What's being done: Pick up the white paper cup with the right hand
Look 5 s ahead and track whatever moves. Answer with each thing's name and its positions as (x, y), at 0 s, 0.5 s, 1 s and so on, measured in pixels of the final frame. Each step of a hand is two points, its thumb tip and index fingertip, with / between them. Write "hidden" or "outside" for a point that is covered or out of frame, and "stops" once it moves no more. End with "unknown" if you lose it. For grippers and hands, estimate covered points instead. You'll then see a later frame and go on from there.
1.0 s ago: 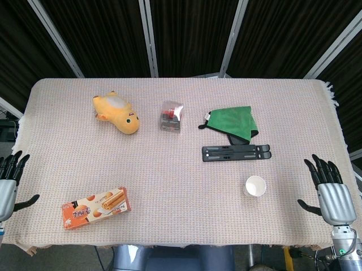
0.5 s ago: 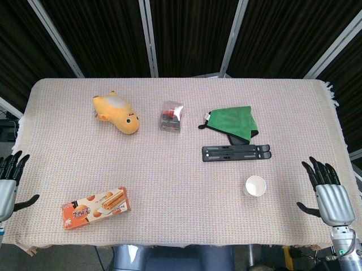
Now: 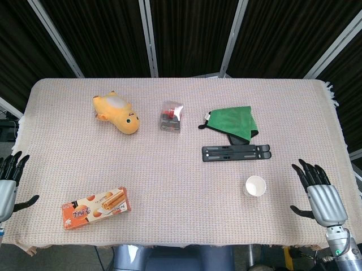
white paper cup: (255, 186) (255, 186) (255, 186) (255, 186) (254, 186) (252, 186) (247, 181) (242, 182) (243, 188) (246, 184) (254, 177)
right hand: (291, 207)/(292, 165) (271, 210)/(266, 170) (259, 211)/(250, 172) (255, 207)/(246, 175) (255, 201)/(247, 171) (249, 194)/(249, 181) (242, 189)/(244, 176) (238, 190)/(240, 177) (240, 196)/(241, 183) (244, 193)/(245, 175) (255, 189)/(254, 158)

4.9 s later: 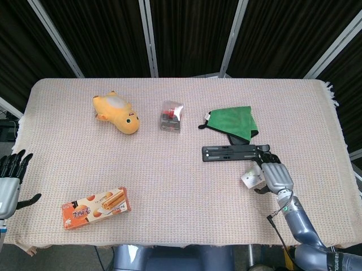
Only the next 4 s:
white paper cup: (254, 177) (256, 177) (256, 177) (255, 178) (250, 178) (238, 177) (240, 180) (246, 180) (249, 183)
right hand: (255, 190)/(254, 160) (258, 186)/(253, 152) (257, 187)/(252, 163) (253, 188)/(251, 170) (246, 186)/(247, 169) (232, 183)/(239, 170) (235, 186)/(241, 173) (243, 188)/(250, 171) (251, 190)/(261, 159)

